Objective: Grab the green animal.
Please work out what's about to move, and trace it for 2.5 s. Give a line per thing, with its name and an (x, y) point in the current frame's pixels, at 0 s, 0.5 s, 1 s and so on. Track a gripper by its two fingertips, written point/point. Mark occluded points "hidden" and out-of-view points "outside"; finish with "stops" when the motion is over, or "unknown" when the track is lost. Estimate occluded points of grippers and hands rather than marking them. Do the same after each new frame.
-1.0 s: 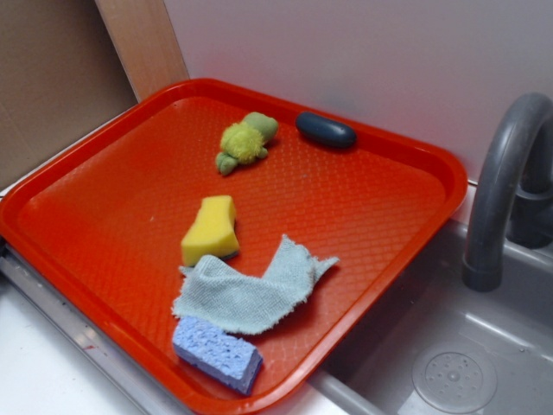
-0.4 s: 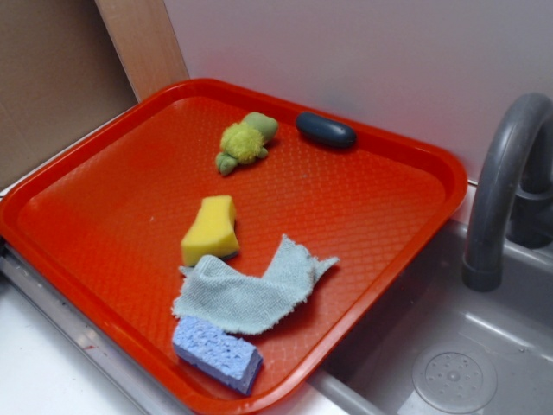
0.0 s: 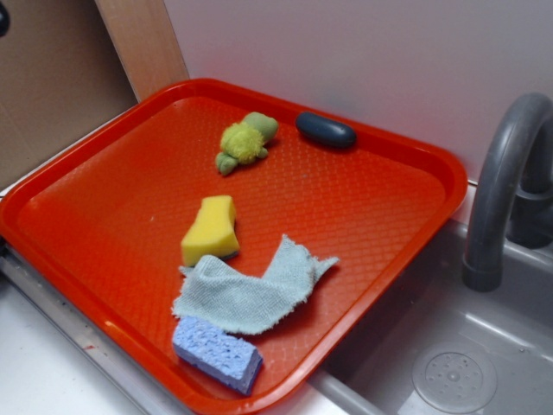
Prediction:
green plush turtle: (245, 142) (245, 142) (245, 142) (248, 140) (260, 130) (249, 131)
dark green toy cucumber: (326, 130) (326, 130) (326, 130) (327, 128) (331, 117) (327, 124)
robot's right gripper: outside (59, 30)/(113, 29) (156, 80)/(207, 83) (222, 121)/(272, 129) (261, 134)/(300, 141) (267, 128)/(298, 135)

